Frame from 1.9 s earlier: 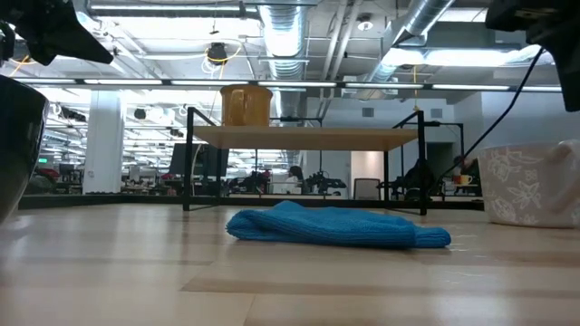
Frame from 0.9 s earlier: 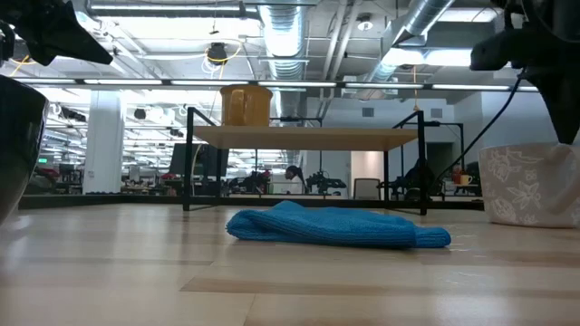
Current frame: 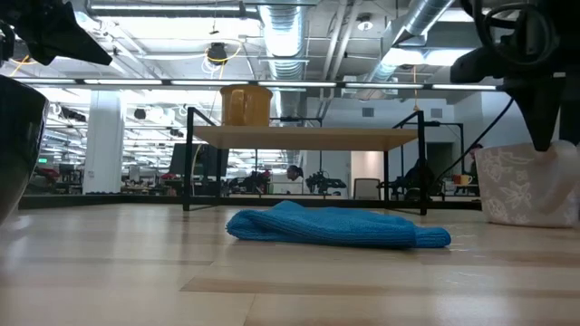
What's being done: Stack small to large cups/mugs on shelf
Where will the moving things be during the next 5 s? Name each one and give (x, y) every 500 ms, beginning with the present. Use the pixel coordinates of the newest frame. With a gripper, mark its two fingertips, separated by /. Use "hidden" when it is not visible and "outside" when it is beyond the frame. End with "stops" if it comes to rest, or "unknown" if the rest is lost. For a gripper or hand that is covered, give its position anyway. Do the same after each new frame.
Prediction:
pale floral mug: (528, 185) (528, 185) (528, 185) (528, 185) (525, 181) (519, 174) (513, 167) (468, 144) (399, 111) (348, 79) (313, 86)
robot's right gripper: (542, 150)/(570, 150) (543, 151)/(573, 150) (546, 159)/(577, 158) (544, 159)/(575, 159) (544, 159)/(574, 159) (552, 159)/(569, 158) (546, 144)/(561, 144) (491, 113)/(504, 113) (415, 74)/(425, 77) (366, 46)/(373, 50) (325, 55)/(332, 58)

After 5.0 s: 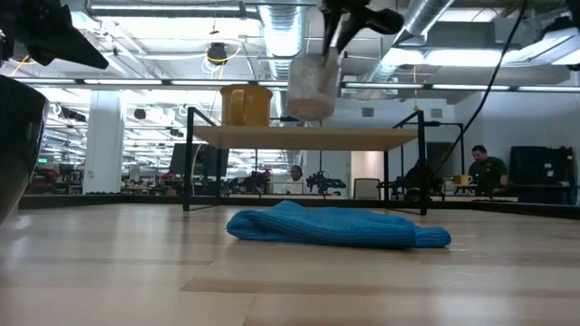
pale floral mug: (313, 86) (310, 96) (304, 104) (296, 108) stops
robot's right gripper: (325, 55)/(332, 58) (320, 77)/(326, 78) (307, 87)/(314, 88) (298, 90)/(306, 92) stops

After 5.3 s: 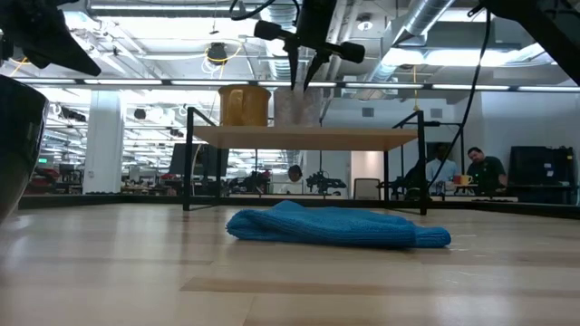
robot's right gripper: (293, 88)/(302, 91) (293, 88)/(302, 91) (298, 90)/(307, 92) (295, 89)/(304, 91) (292, 88)/(307, 92) (291, 87)/(309, 93) (292, 88)/(311, 93) (294, 88)/(314, 92) (286, 85)/(305, 90) (292, 87)/(311, 92) (286, 69)/(308, 75)

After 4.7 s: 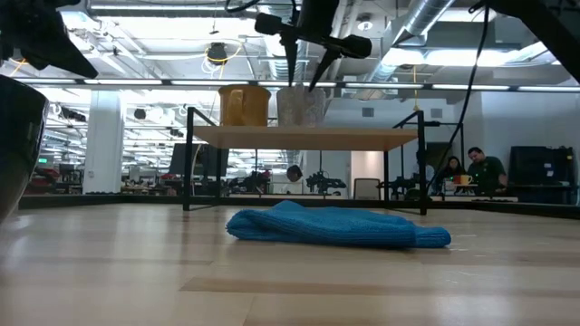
robot's left gripper: (96, 77)/(96, 77) (92, 80)/(92, 80) (95, 44)/(95, 44) outside outside outside outside outside outside (112, 15)/(112, 15) (118, 19)/(118, 19)
robot's right gripper: (290, 85)/(310, 91) (284, 46)/(306, 56) outside/(332, 5) (332, 36)/(348, 38) (345, 43)/(357, 44) outside outside outside/(484, 7) (502, 25)/(489, 39) (506, 47)/(488, 62) (500, 45)/(486, 63)

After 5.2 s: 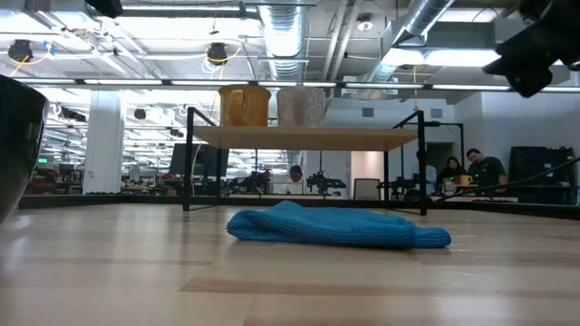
robot's left gripper: (118, 19)/(118, 19) (119, 19)/(119, 19) (119, 19)/(119, 19) (82, 26)/(82, 26) (76, 28)/(81, 25) outside outside outside stops
robot's right gripper: (498, 51)/(484, 70) (517, 60)/(493, 82) (504, 70)/(484, 89) (490, 74)/(476, 90) (490, 74)/(476, 91) (490, 75)/(476, 91) (490, 75)/(476, 91) (489, 76)/(476, 92) stops

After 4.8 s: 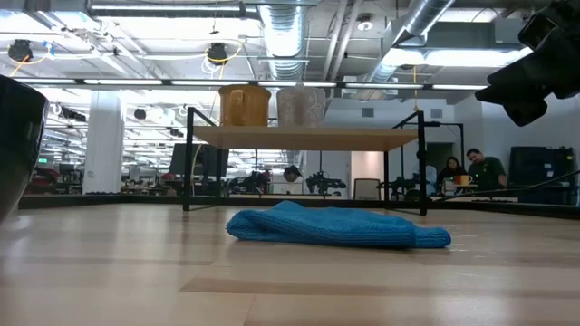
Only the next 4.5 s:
large dark green mug: (7, 149) (7, 149) (7, 149) (7, 149) (7, 149) (7, 149) (12, 150) (57, 156) (182, 166) (285, 177)
blue cloth: (335, 226) (335, 226) (335, 226) (335, 226) (335, 226) (335, 226) (335, 226) (335, 226) (348, 225) (399, 221)
robot's left gripper: outside outside (20, 29)/outside outside outside outside outside (45, 139)/(44, 139) (157, 153)/(158, 153) (255, 164)/(256, 163)

